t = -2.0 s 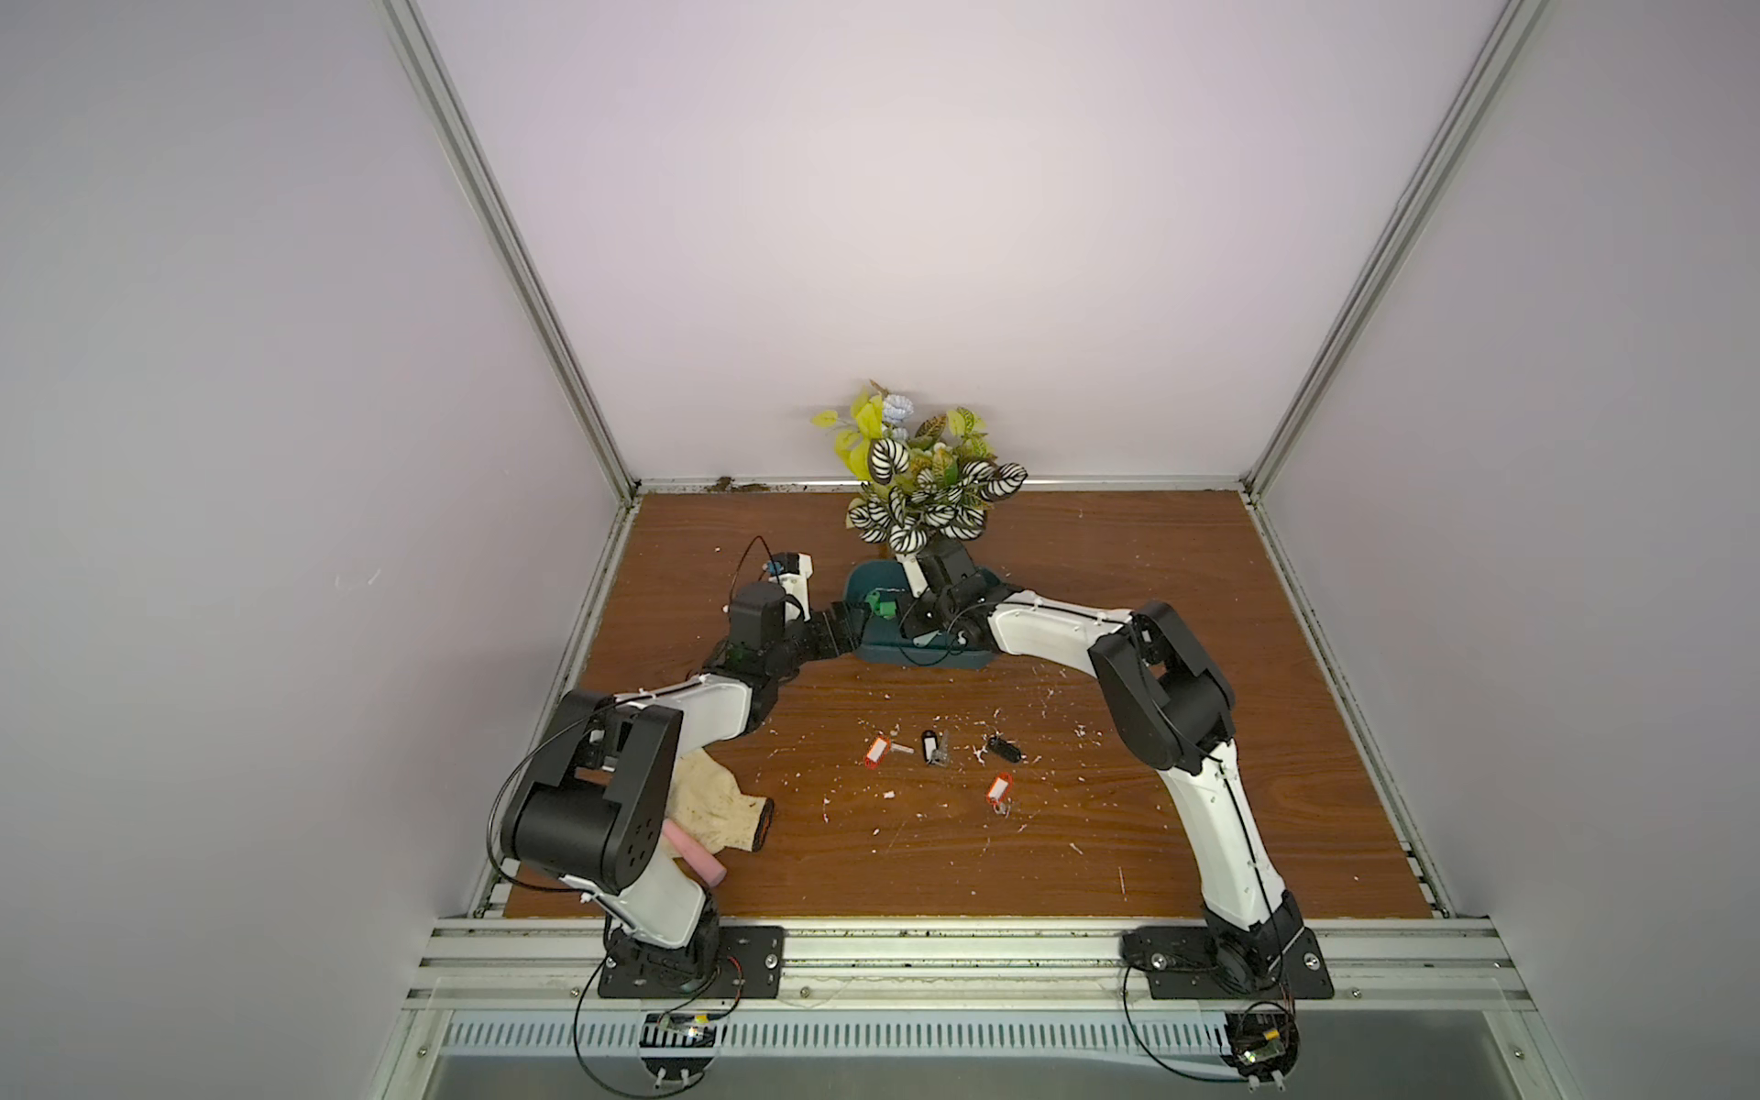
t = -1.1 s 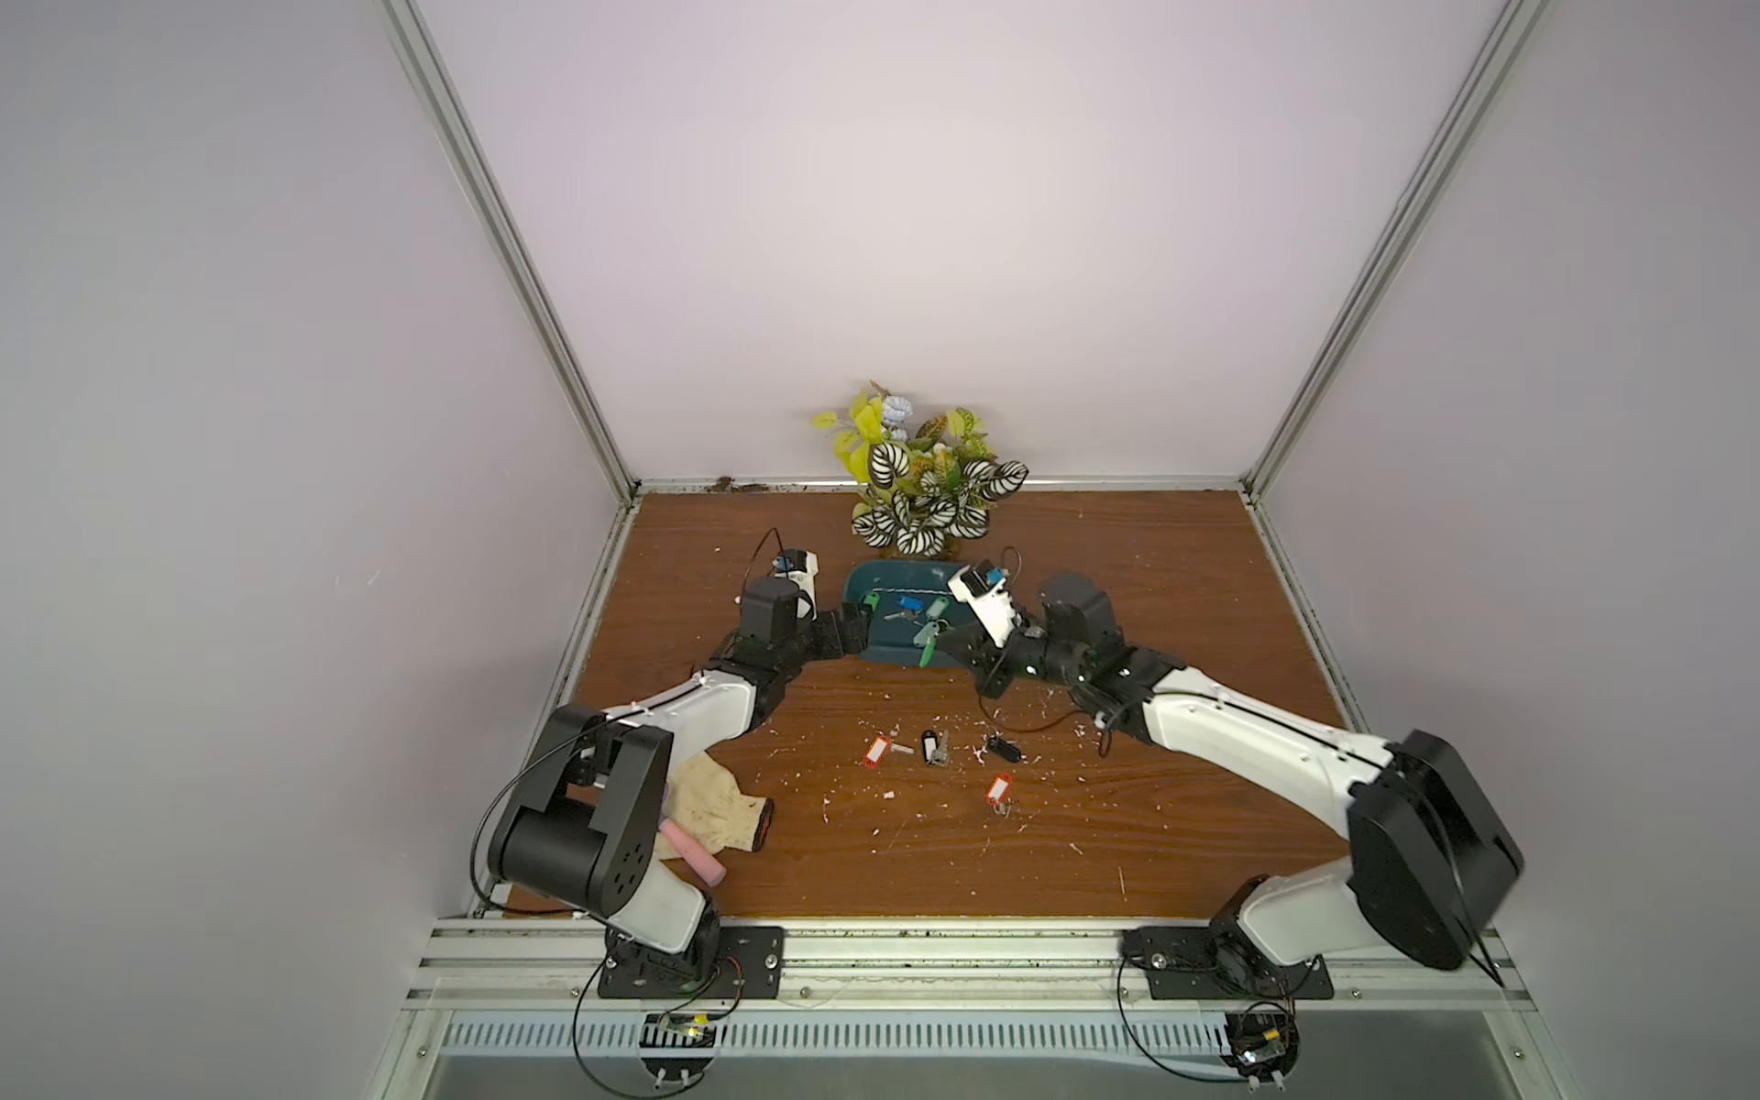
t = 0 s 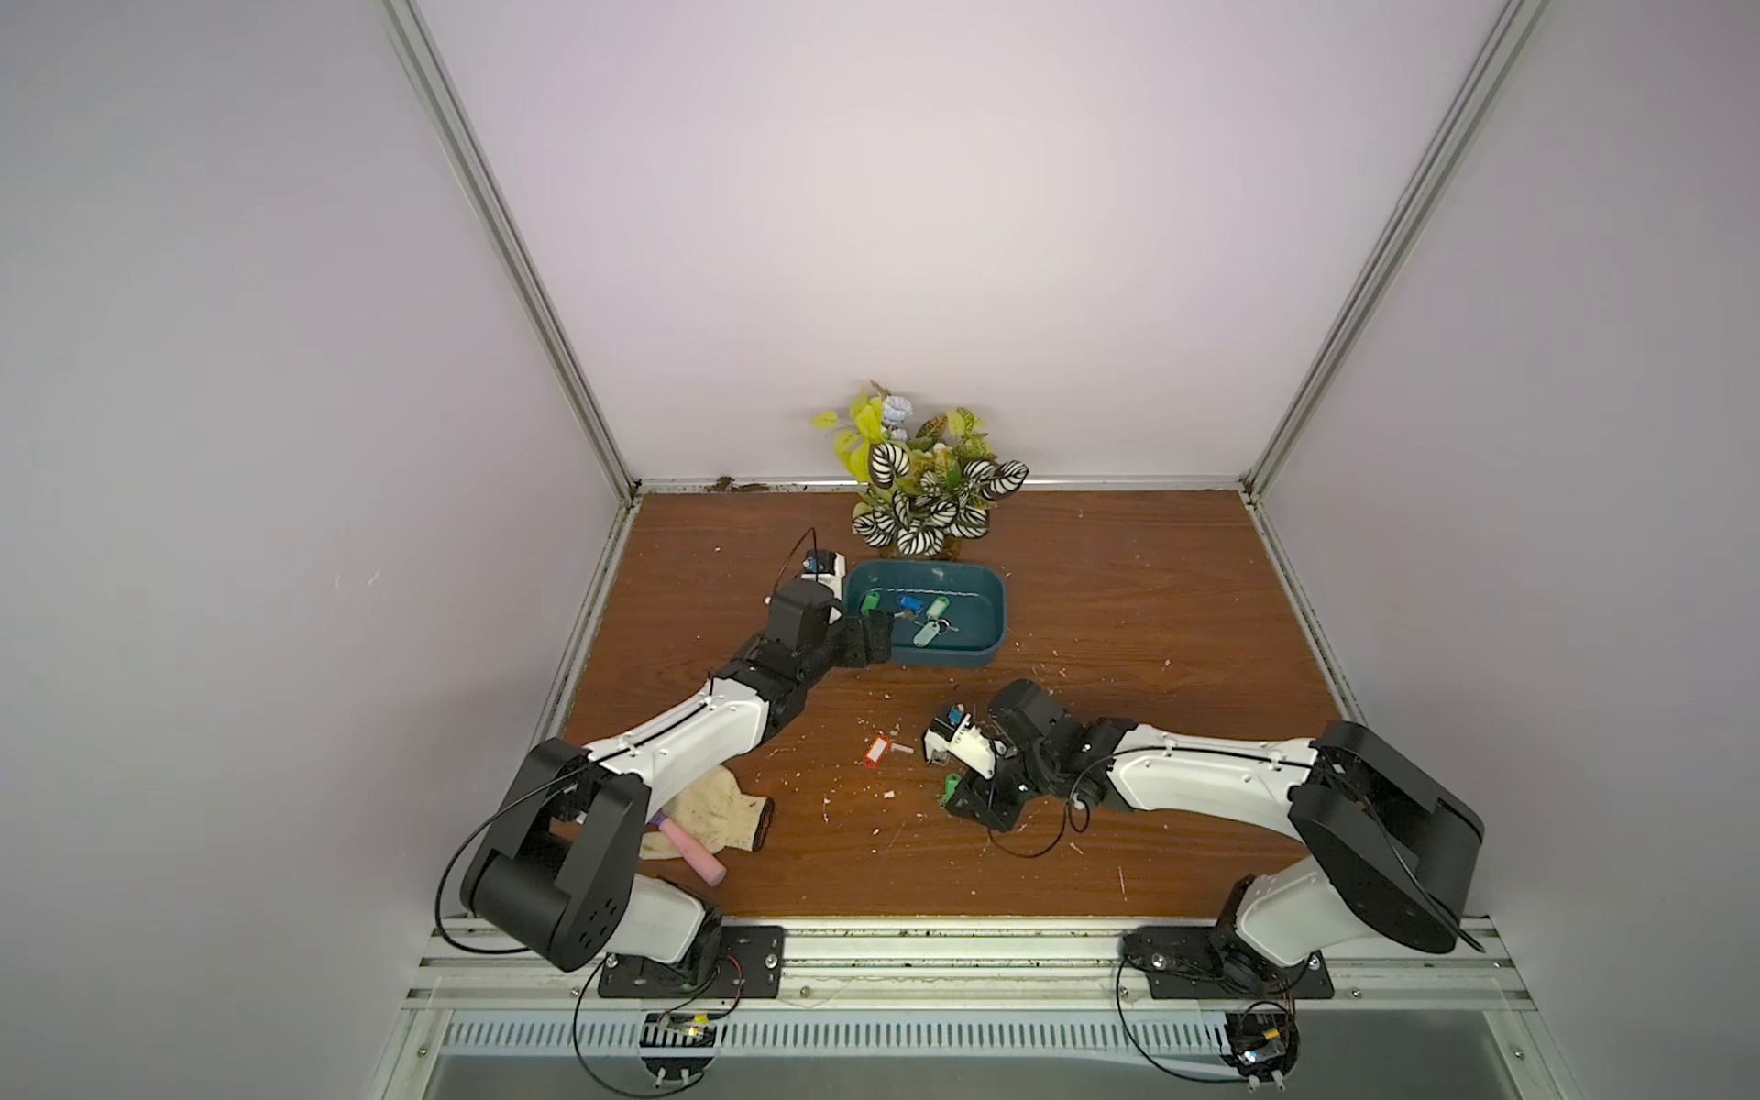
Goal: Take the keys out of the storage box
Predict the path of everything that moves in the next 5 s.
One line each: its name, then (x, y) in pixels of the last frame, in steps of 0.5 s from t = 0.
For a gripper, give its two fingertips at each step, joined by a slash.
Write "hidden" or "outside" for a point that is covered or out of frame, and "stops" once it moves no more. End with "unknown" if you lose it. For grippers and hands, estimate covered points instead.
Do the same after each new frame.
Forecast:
robot's left gripper: (835, 617)/(894, 616) (873, 584)/(932, 590) (879, 605)/(924, 607) (894, 591)/(938, 590) (907, 583)/(950, 584) (909, 623)/(952, 627) (927, 604)/(962, 607) (942, 602)/(952, 603) (941, 576)/(946, 576) (880, 604)/(926, 605) (840, 594)/(889, 590)
robot's right gripper: (946, 808)/(957, 791) (962, 673)/(1007, 638) (990, 640)/(1038, 620) (995, 638)/(1040, 621) (995, 637)/(1038, 621) (992, 639)/(1034, 623) (993, 643)/(1032, 628) (998, 640)/(1033, 627) (983, 647)/(1017, 627) (932, 654)/(955, 622) (923, 645)/(928, 635)

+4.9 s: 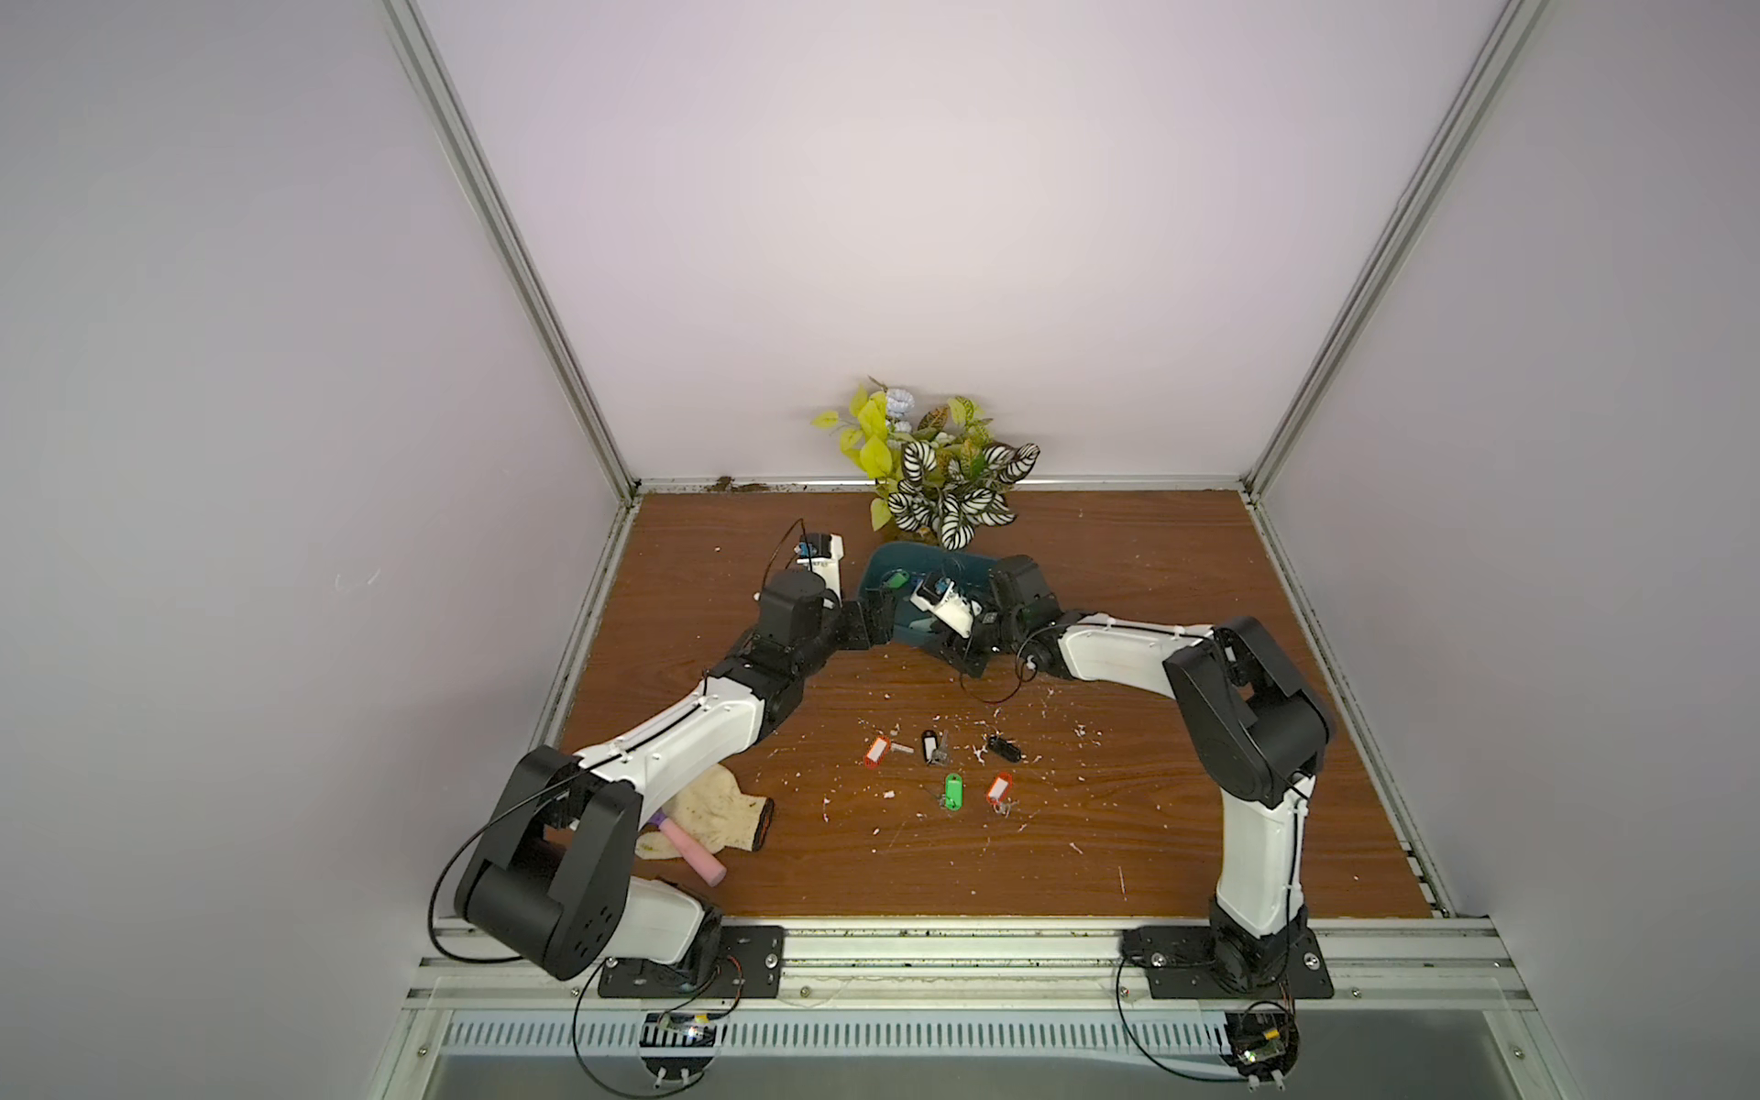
teal storage box: (935, 599) (928, 633) (927, 636) (943, 631) stops
key with green tag: (897, 580) (884, 624) (888, 630) (910, 619) stops
key with dark blue tag: hidden (910, 635) (920, 633) hidden (949, 621) stops
robot's left gripper: (847, 596)/(896, 593) (817, 586)/(870, 580) (815, 587)/(868, 580) stops
robot's right gripper: (922, 646)/(932, 627) (928, 655)/(928, 652) (931, 650)/(931, 648) (946, 661)/(946, 658) (963, 637)/(974, 622) (981, 626)/(999, 618) (978, 614)/(993, 608) (981, 620)/(994, 614) (969, 614)/(984, 607) stops

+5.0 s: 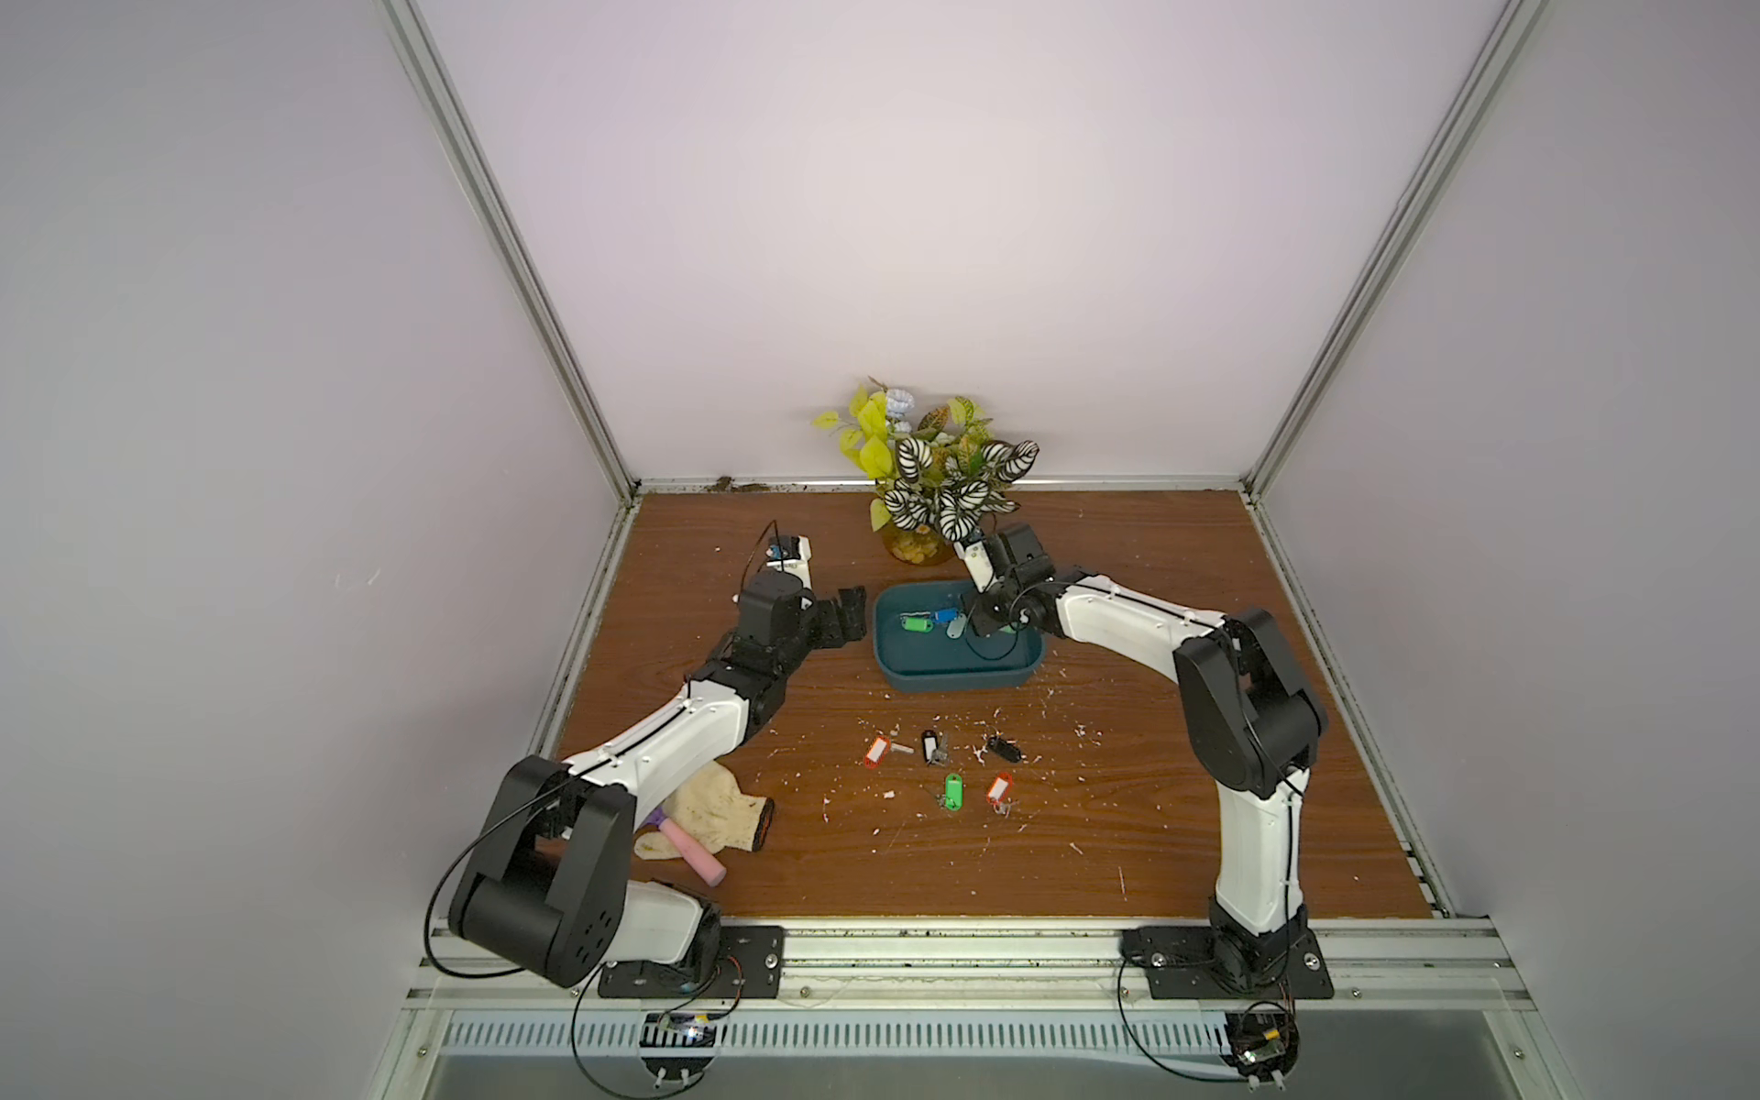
robot's left gripper: (806, 597)/(862, 590) (806, 597)/(862, 590) (805, 598)/(861, 591) (802, 599)/(858, 592) (801, 600)/(857, 592) (808, 601)/(863, 594) (828, 591)/(883, 590) (850, 595)/(905, 599) (862, 603)/(917, 610) (913, 601)/(971, 614) (941, 608)/(991, 620)
robot's right gripper: (973, 601)/(974, 600) (967, 610)/(980, 605) (977, 628)/(993, 620) (976, 616)/(988, 611) (983, 612)/(983, 612) (985, 591)/(985, 591) (998, 664)/(999, 663) (1002, 827)/(1002, 827) (1023, 864)/(1026, 862) (999, 765)/(1054, 737) (1053, 651)/(1122, 637)

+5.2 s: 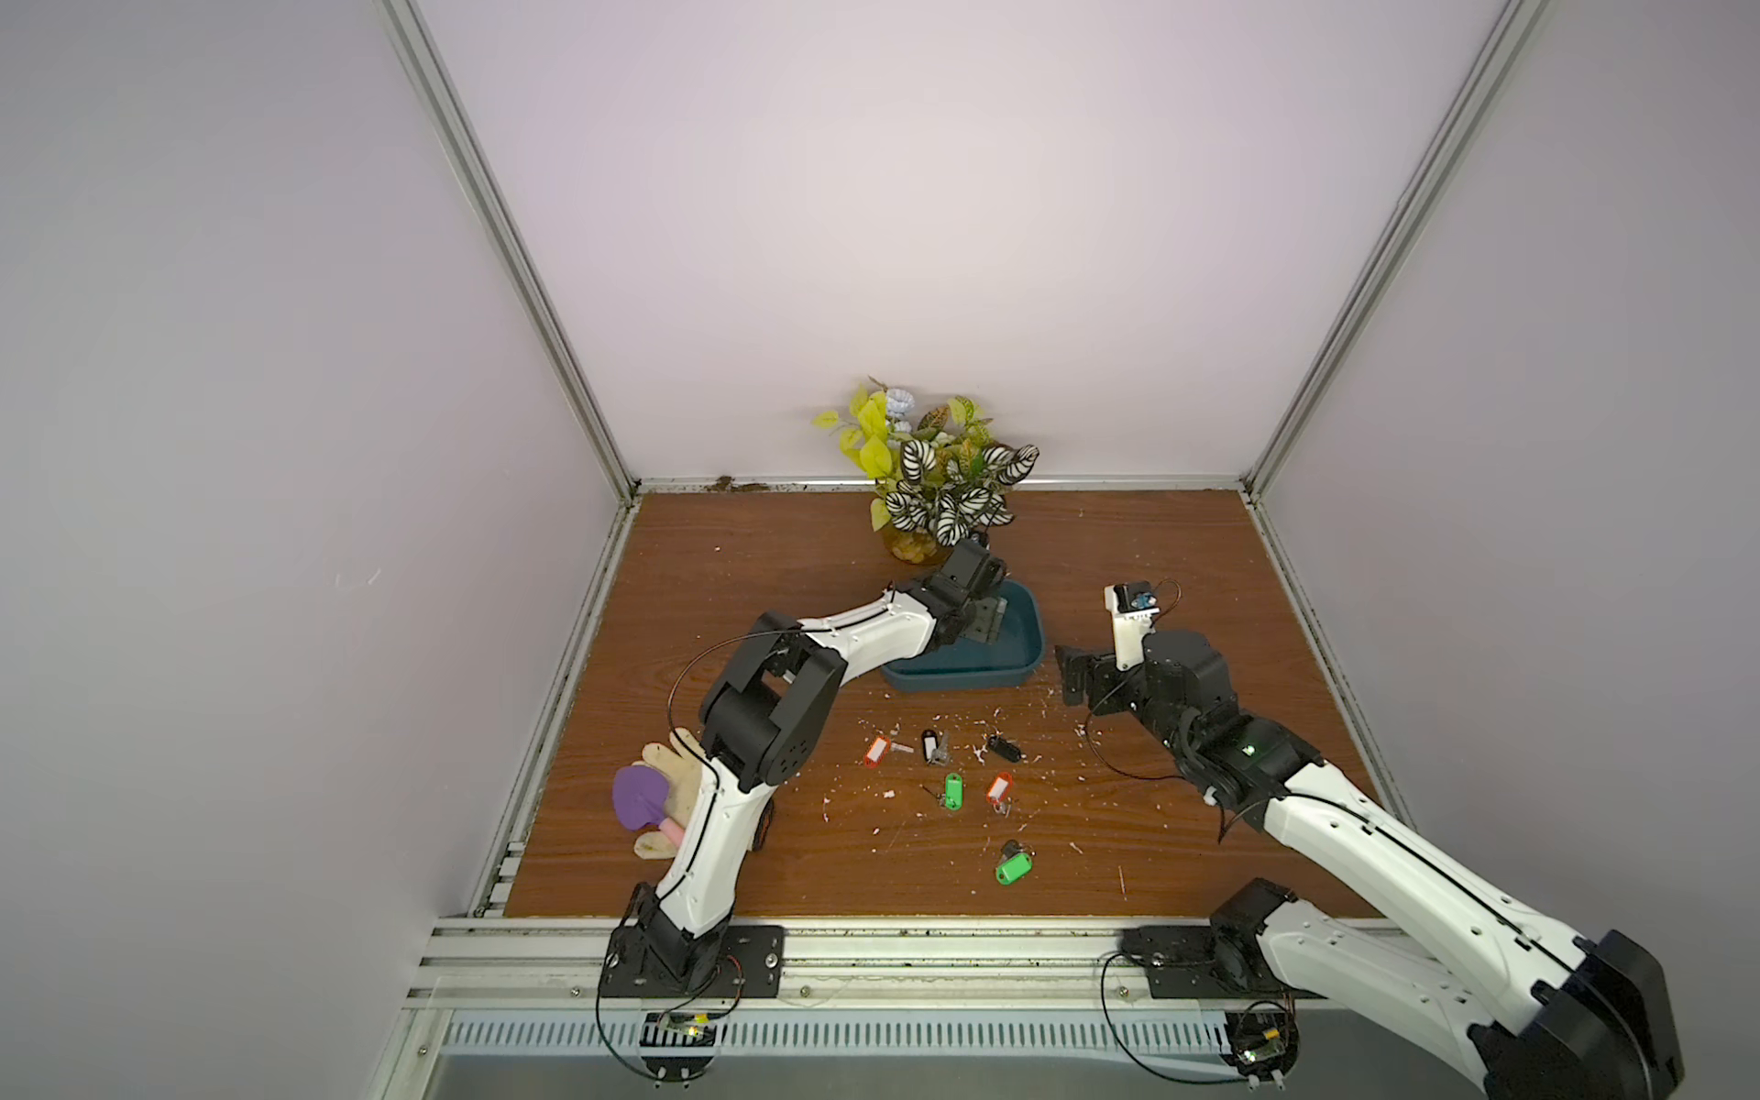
key with pale blue tag: hidden hidden (954, 638) (954, 636) (954, 637) (952, 638) (949, 638) (949, 638) hidden (951, 668) (971, 822)
robot's left gripper: (948, 602)/(994, 613) (946, 606)/(983, 615) (955, 609)/(970, 612) (956, 600)/(961, 601) (945, 592)/(972, 597) (948, 614)/(971, 618) (956, 617)/(961, 618) (958, 613)/(958, 613) (950, 604)/(950, 604) (933, 616)/(933, 616) (958, 794)/(958, 794)

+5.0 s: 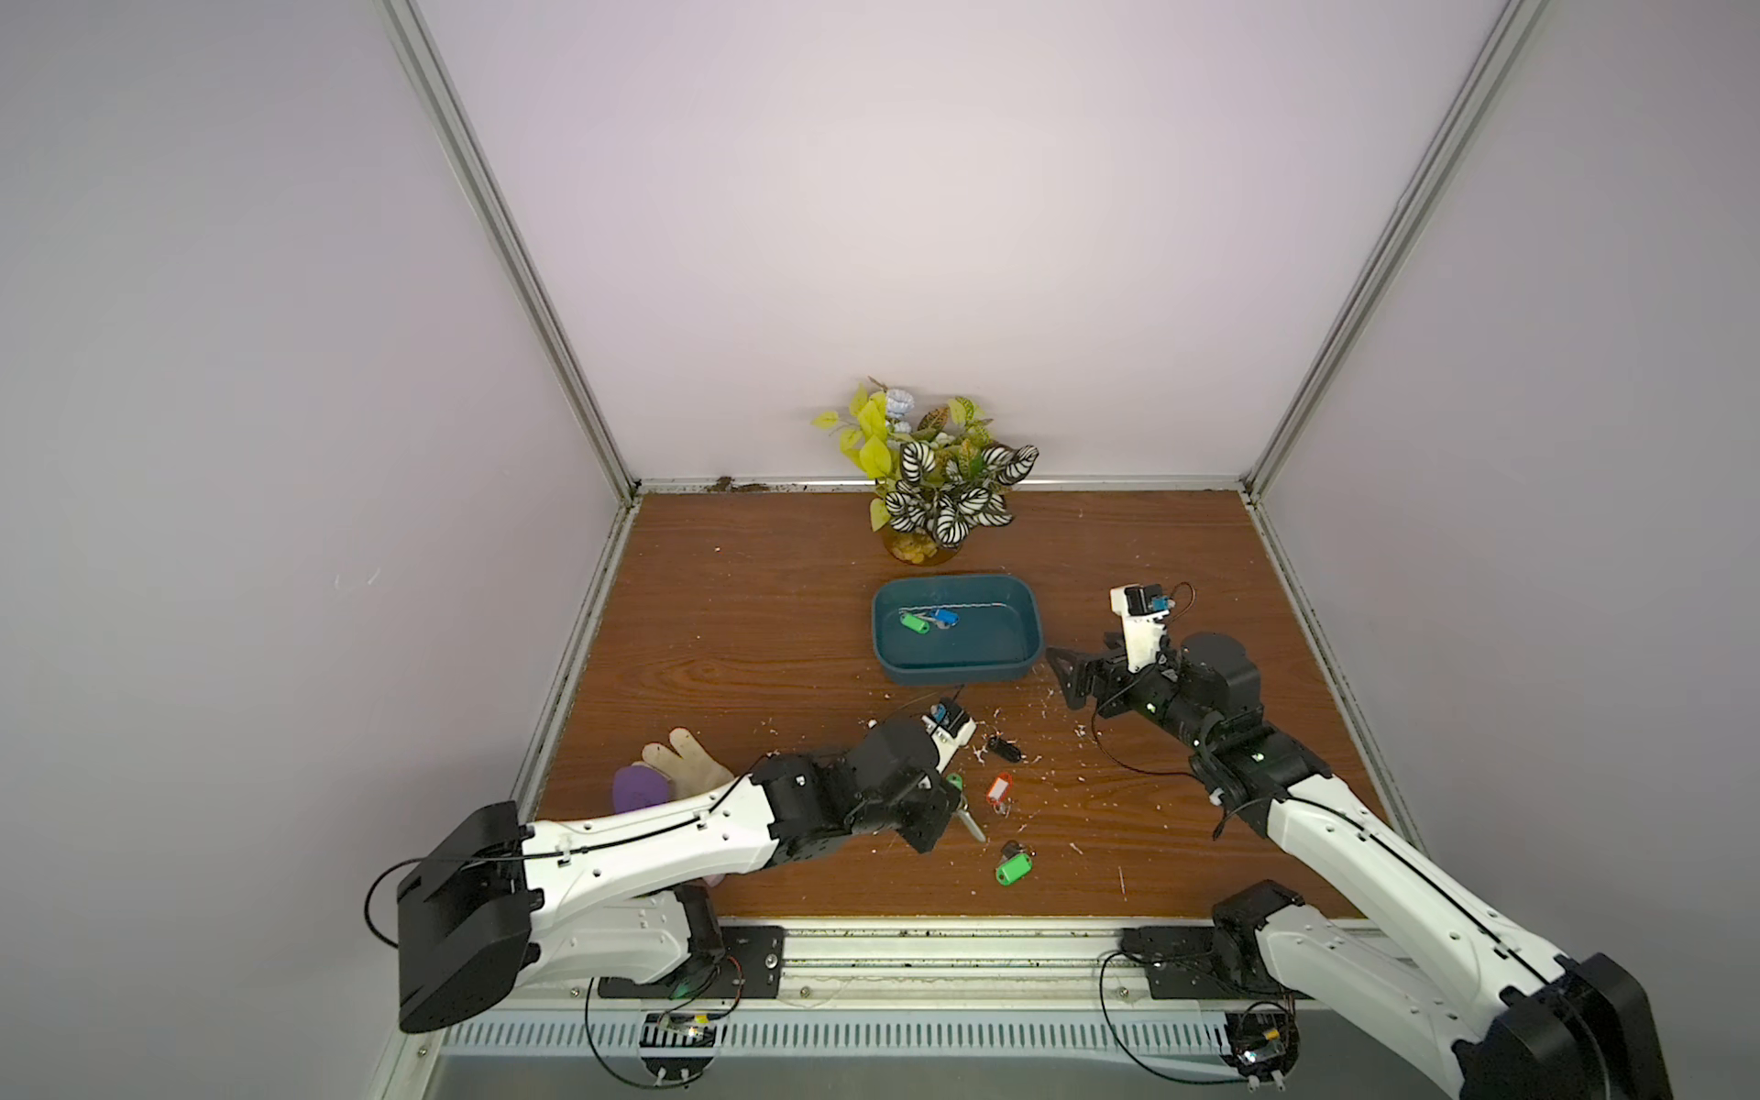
key with pale blue tag: (971, 822) (961, 837) (951, 852) (941, 866) stops
robot's left gripper: (958, 794)/(958, 794) (937, 853)/(937, 853) (943, 847)/(962, 860) (898, 699)/(956, 724) (805, 627)/(865, 620) (784, 622)/(841, 611) stops
robot's right gripper: (1048, 650)/(1101, 635) (1046, 651)/(1100, 634) (1044, 653)/(1098, 636) (996, 686)/(1046, 656) (926, 632)/(974, 605) (901, 613)/(926, 600) (896, 609)/(916, 599) (906, 608)/(906, 608) (912, 595)/(915, 594) (897, 611)/(912, 603) (893, 607)/(903, 601)

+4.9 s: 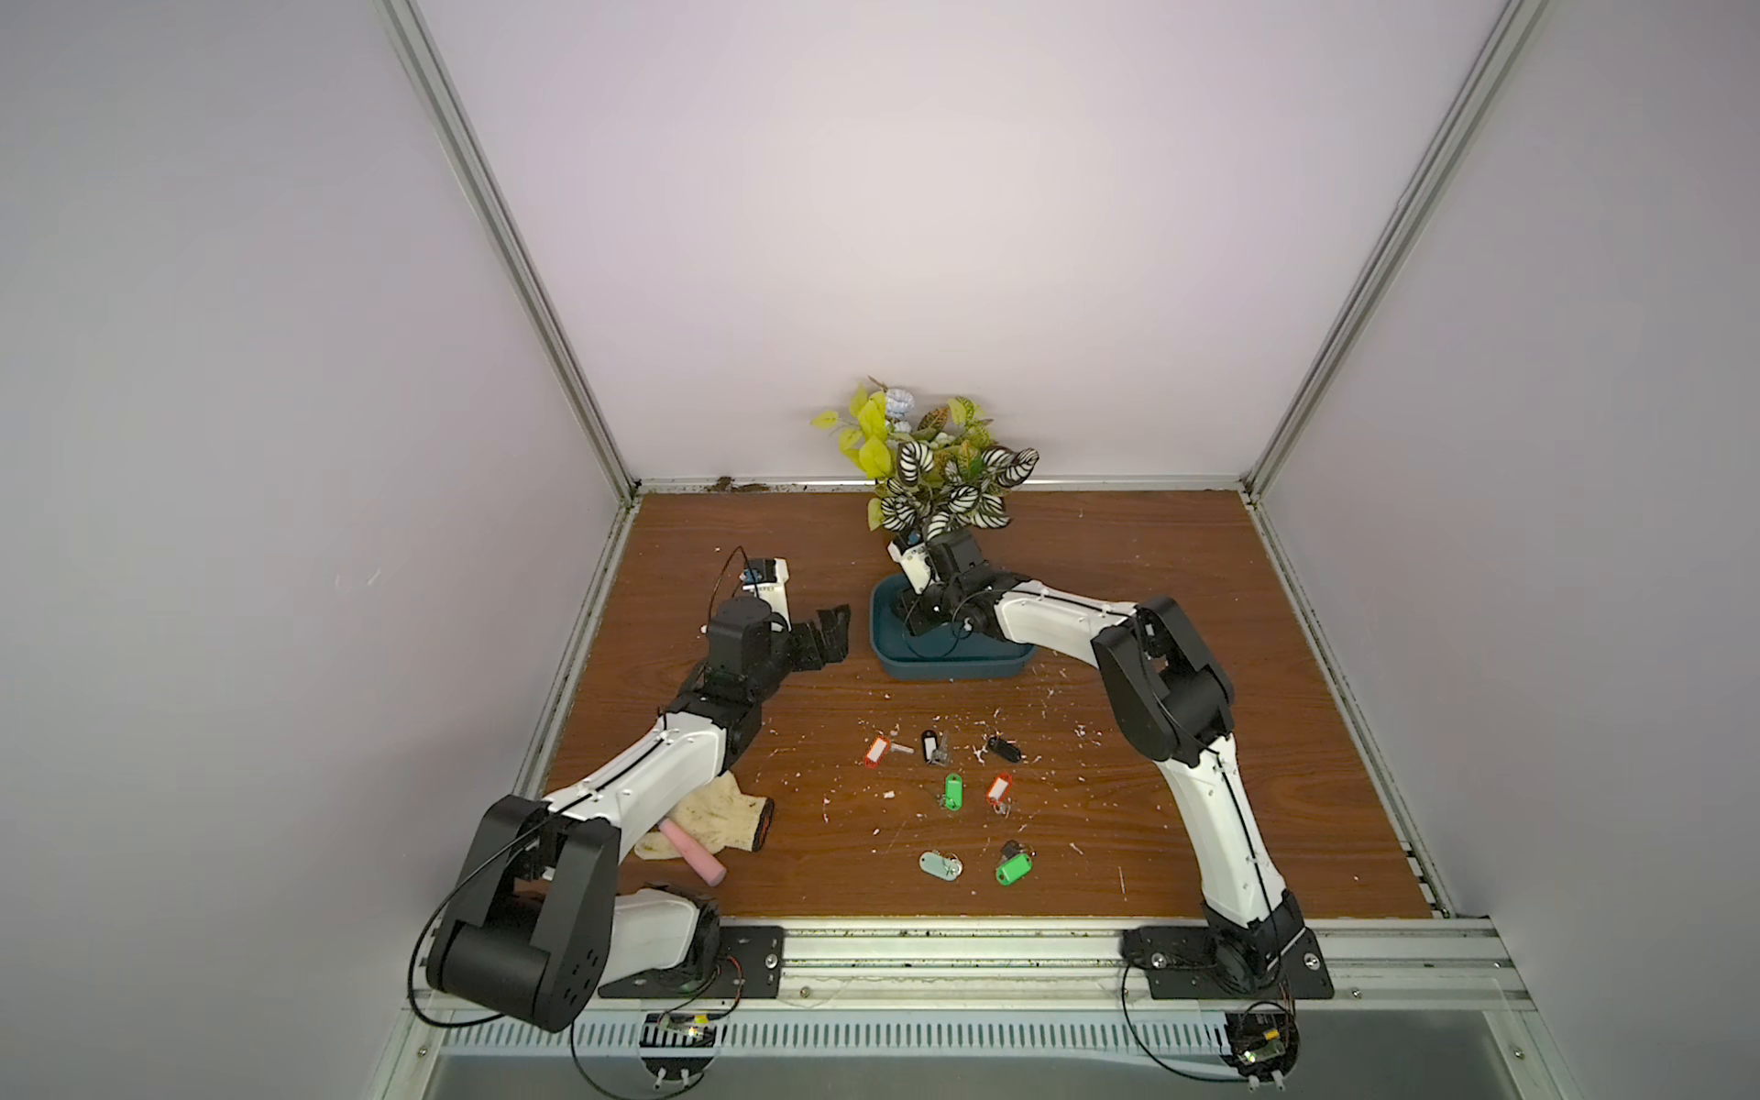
key with green tag: hidden hidden (907, 605) (882, 770) (883, 828) (883, 812) stops
robot's right gripper: (892, 606)/(904, 599) (899, 604)/(899, 604) (903, 585)/(903, 585) (885, 742)/(885, 742) (880, 807)/(880, 806) (870, 796)/(872, 784) (911, 645)/(936, 621) (923, 599)/(956, 584) (921, 606)/(956, 590) (929, 605)/(937, 601) (933, 603)/(934, 603)

